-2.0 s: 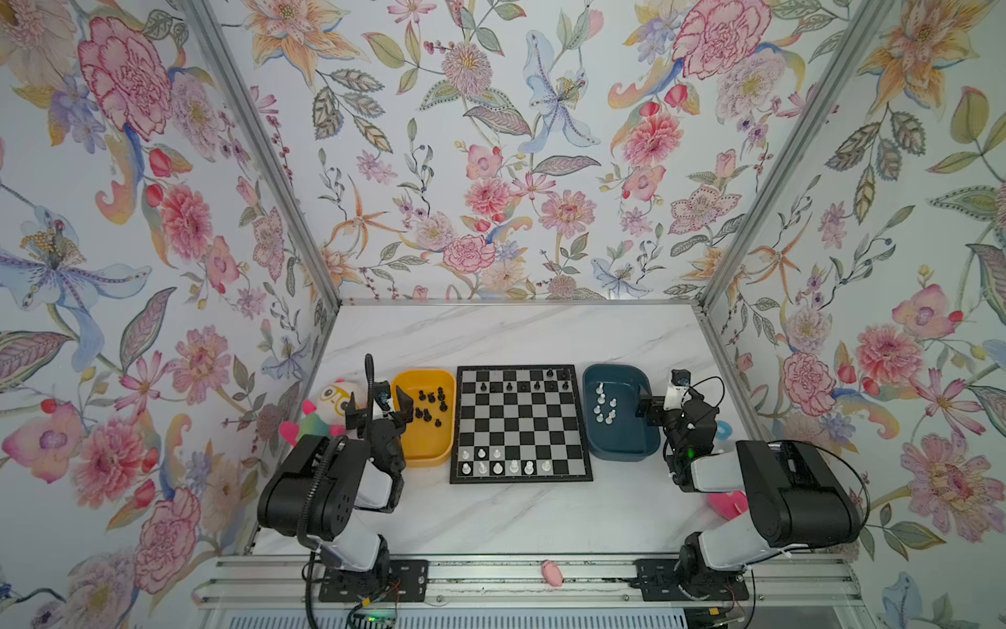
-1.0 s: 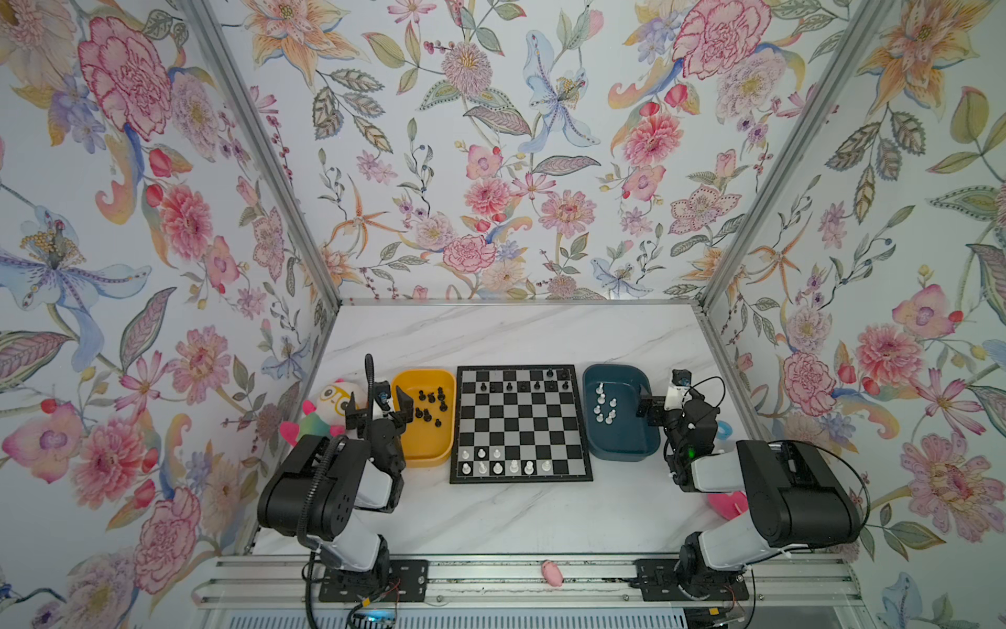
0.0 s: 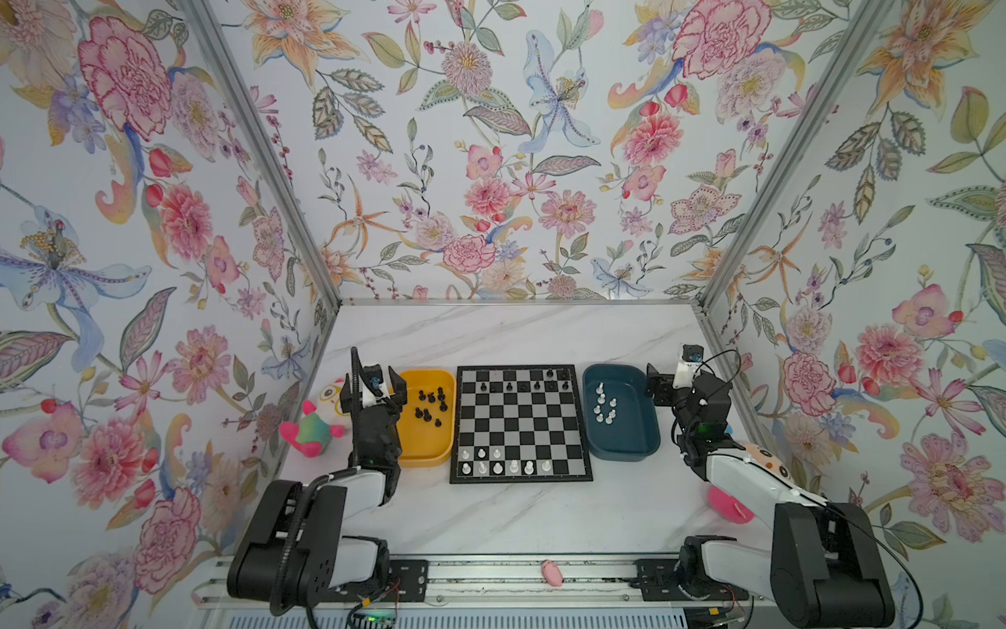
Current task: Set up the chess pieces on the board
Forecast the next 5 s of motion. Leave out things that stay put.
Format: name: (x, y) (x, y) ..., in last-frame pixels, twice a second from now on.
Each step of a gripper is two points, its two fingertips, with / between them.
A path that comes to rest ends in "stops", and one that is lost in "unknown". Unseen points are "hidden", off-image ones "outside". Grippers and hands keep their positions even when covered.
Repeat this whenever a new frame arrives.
robot's left gripper: (349, 375)/(388, 368) (370, 341)/(408, 339) (387, 340)/(422, 339) stops
robot's right gripper: (649, 366)/(687, 367) (626, 355)/(657, 354) (609, 371)/(627, 371) (601, 384)/(612, 385) (598, 391)/(606, 391) (599, 386)/(606, 387) (598, 388)/(604, 388) (597, 384)/(603, 385) (598, 385)/(602, 386) (599, 386)/(601, 386) (599, 369)/(601, 369)

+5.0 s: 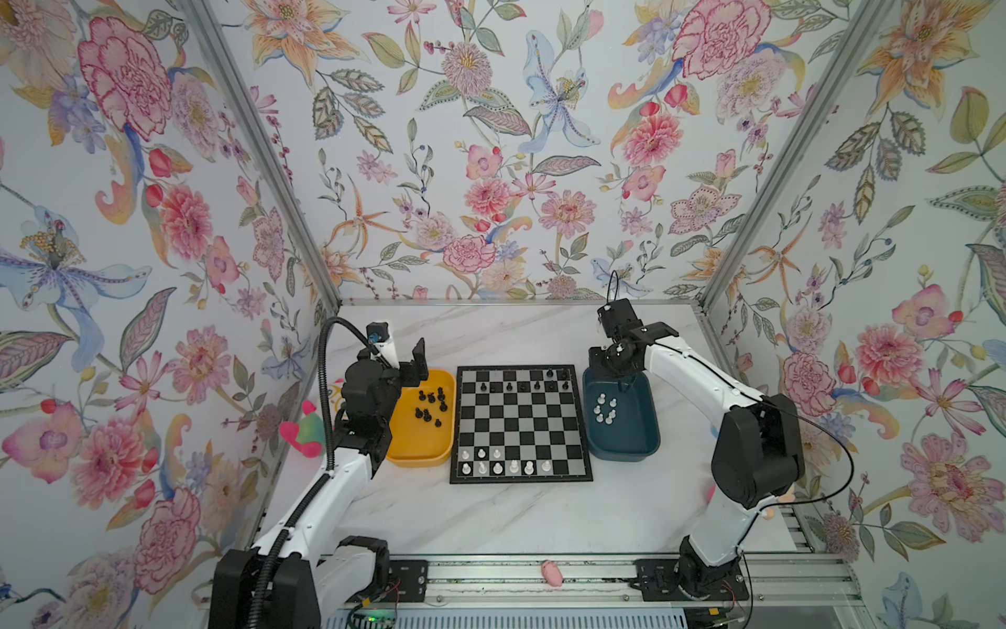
robot's right gripper: (599, 369)/(601, 369) (573, 406)/(575, 405) (562, 447)/(564, 447) (560, 454)/(562, 454) (562, 463)/(564, 463) (560, 462)/(562, 462) (559, 462)/(561, 461) (561, 466)/(571, 463) (590, 409)/(602, 407) (616, 388)/(629, 389) (604, 395)/(615, 395)

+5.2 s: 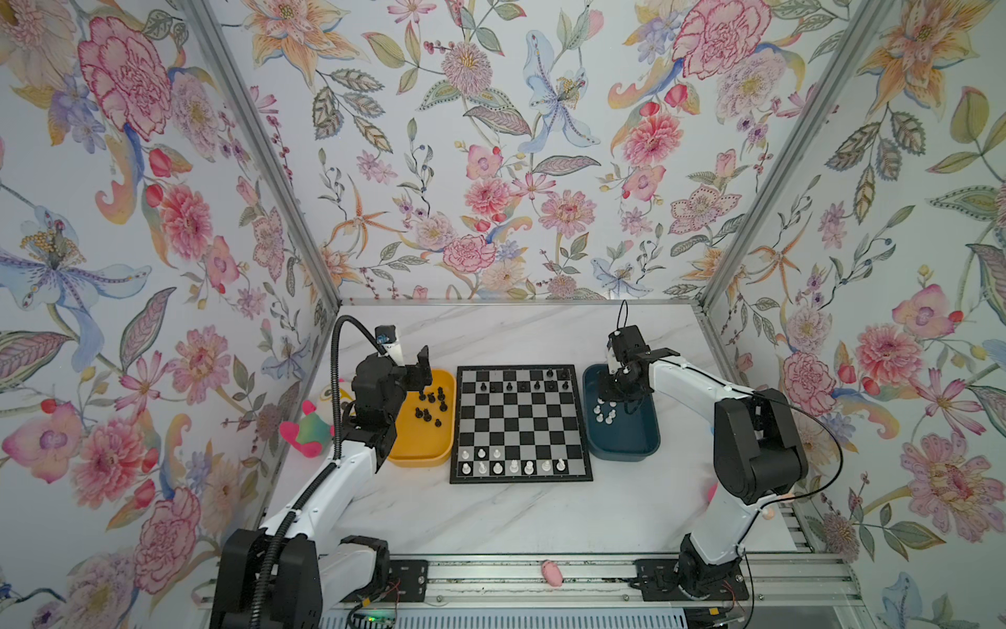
robot's right gripper: (600, 394)/(610, 395) (598, 395)/(607, 396) (598, 395)/(605, 395) (598, 396)/(602, 396) (599, 395)/(602, 395) (584, 393)/(587, 393) (579, 443)/(582, 442) (581, 461)/(584, 460) (574, 465)/(578, 463) stops

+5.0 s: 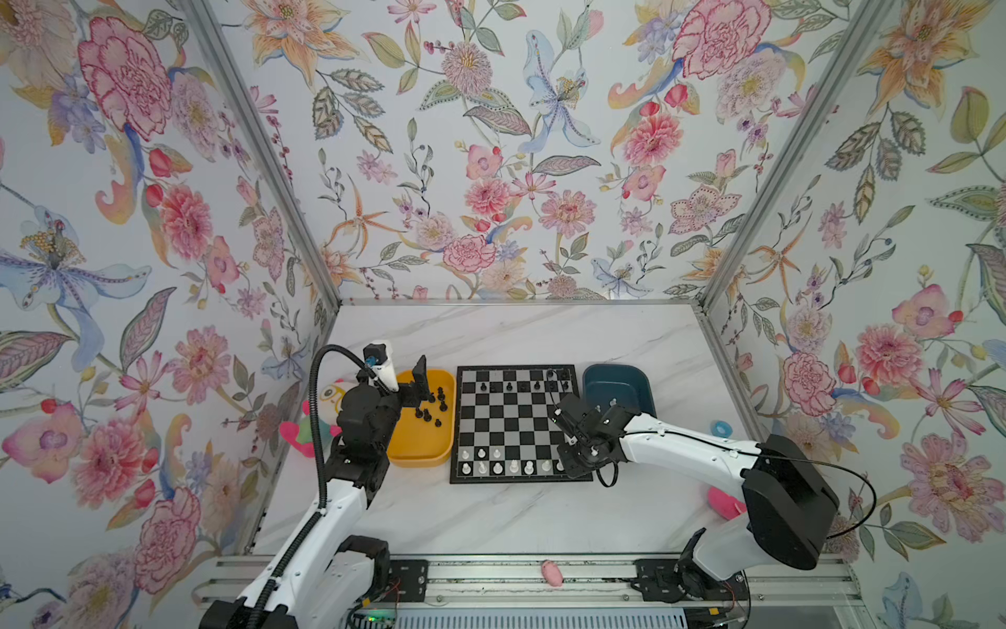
robot's left gripper: (389, 357)/(425, 358) (389, 357)/(425, 358) (383, 352)/(420, 351) (391, 344)/(423, 341) (400, 375)/(428, 375) (402, 398)/(427, 398) (409, 395)/(432, 395) (411, 397)/(433, 396) (407, 403)/(424, 402) (412, 402)/(427, 400) (433, 396)/(447, 396)
robot's right gripper: (572, 464)/(577, 462) (573, 464)/(583, 461) (568, 405)/(580, 402) (577, 353)/(588, 352) (576, 353)/(584, 353) (573, 358)/(581, 358) (571, 359)/(579, 359) stops

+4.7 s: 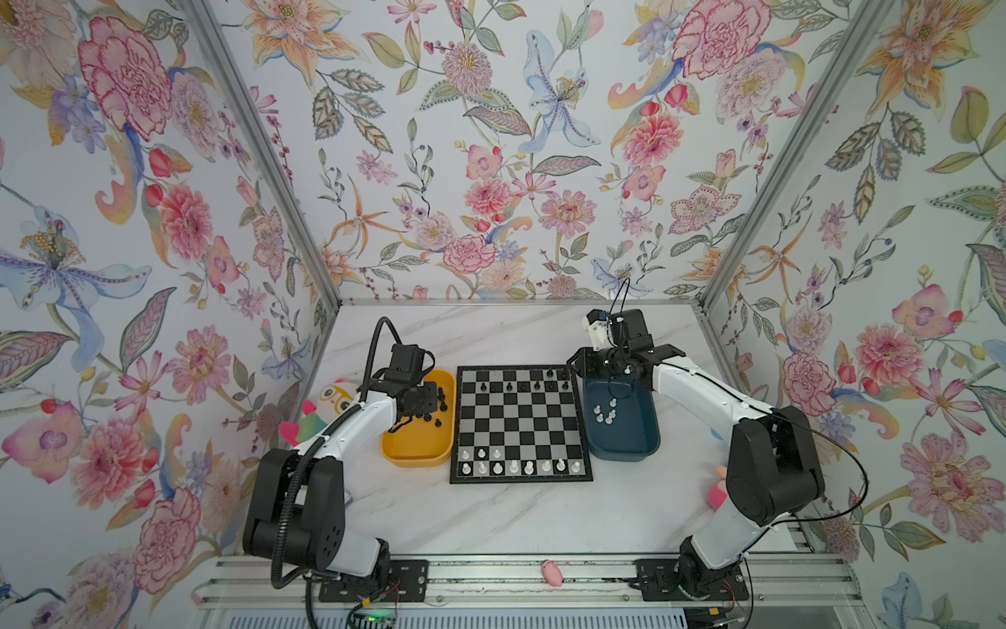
robot's left gripper: (417, 399)/(432, 398) (437, 399)/(450, 399) (439, 400)/(450, 400) (439, 402)/(448, 402) (440, 401)/(448, 401) (441, 403)/(447, 403) (441, 401)/(445, 401) (459, 357)/(463, 357) (511, 345)/(515, 346) (532, 354)/(535, 355) (537, 365)/(541, 366)
robot's right gripper: (567, 364)/(574, 364) (567, 366)/(575, 366) (567, 369)/(574, 369) (566, 370)/(573, 370) (566, 370)/(573, 370) (566, 371)/(573, 371) (566, 372)/(573, 372) (571, 373)/(577, 374) (586, 373)/(593, 374) (599, 379)/(606, 380) (600, 380)/(606, 380)

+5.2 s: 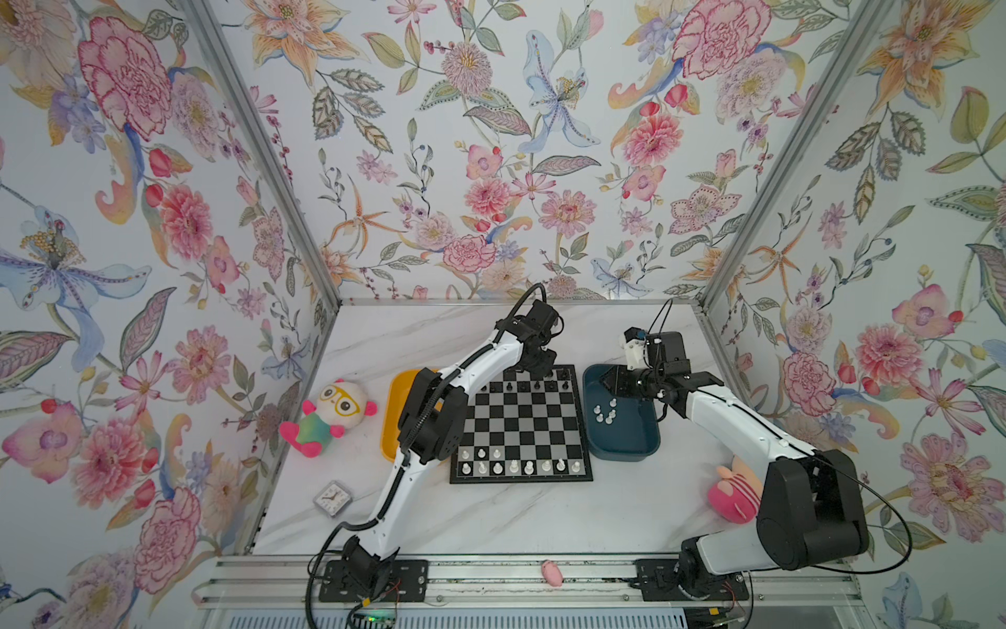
robot's left gripper: (538, 366)/(541, 367) (538, 369)/(541, 370) (538, 370)/(541, 371) (537, 370)/(541, 371) (535, 369)/(543, 372) (535, 369)/(543, 372) (535, 368)/(544, 372) (537, 351)/(547, 355) (497, 344)/(509, 349) (433, 376)/(448, 377) (415, 389)/(430, 388)

